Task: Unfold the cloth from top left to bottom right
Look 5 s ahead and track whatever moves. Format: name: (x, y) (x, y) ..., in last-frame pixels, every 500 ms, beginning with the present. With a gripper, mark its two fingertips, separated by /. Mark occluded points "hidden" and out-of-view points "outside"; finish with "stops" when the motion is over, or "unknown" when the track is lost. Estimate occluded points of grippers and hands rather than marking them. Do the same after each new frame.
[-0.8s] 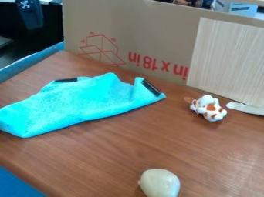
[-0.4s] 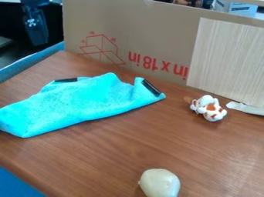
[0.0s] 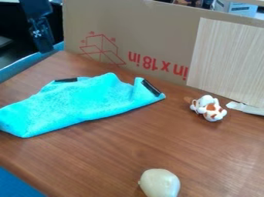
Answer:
turquoise cloth: (76, 103) (76, 103) (76, 103) (76, 103) (76, 103) (76, 101) (76, 101) (74, 97) (73, 96) (76, 101) (78, 107)
black robot gripper: (47, 52)/(44, 48) (58, 62)/(54, 57) (69, 72)/(65, 65) (70, 79)/(66, 73) (69, 86)/(65, 79) (69, 85)/(67, 81) (69, 84)/(67, 81) (65, 73)/(64, 70) (66, 67)/(63, 65) (71, 95)/(65, 95) (71, 126)/(63, 129)

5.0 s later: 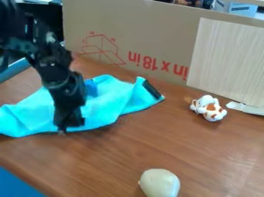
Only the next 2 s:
turquoise cloth: (78, 107) (86, 118) (84, 124) (83, 130) (82, 137)
black robot gripper: (71, 126)/(63, 129) (62, 147)/(53, 150) (64, 159)/(55, 160) (66, 170)/(58, 170) (68, 182)/(61, 180)

